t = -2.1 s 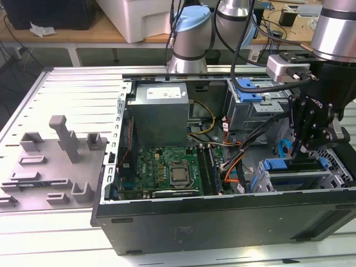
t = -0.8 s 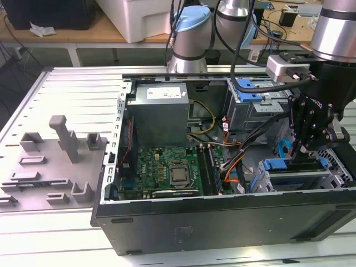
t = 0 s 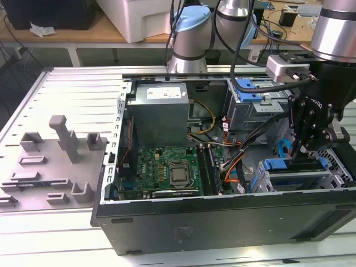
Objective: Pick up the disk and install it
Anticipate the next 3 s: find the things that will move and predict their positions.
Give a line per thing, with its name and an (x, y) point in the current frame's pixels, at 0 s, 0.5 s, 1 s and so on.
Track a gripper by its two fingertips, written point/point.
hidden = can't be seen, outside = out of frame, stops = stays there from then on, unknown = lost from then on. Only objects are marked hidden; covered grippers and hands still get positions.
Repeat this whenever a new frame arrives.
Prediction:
black SATA power connector: (302, 159) (302, 159) (302, 159) (303, 158) (304, 155) (305, 152) (305, 150)
gripper: (298, 156)/(299, 158) (296, 153)/(301, 160) (295, 152)/(302, 162) (296, 150)/(303, 160) (297, 148)/(304, 157) (298, 144)/(305, 154) (298, 143)/(305, 153)

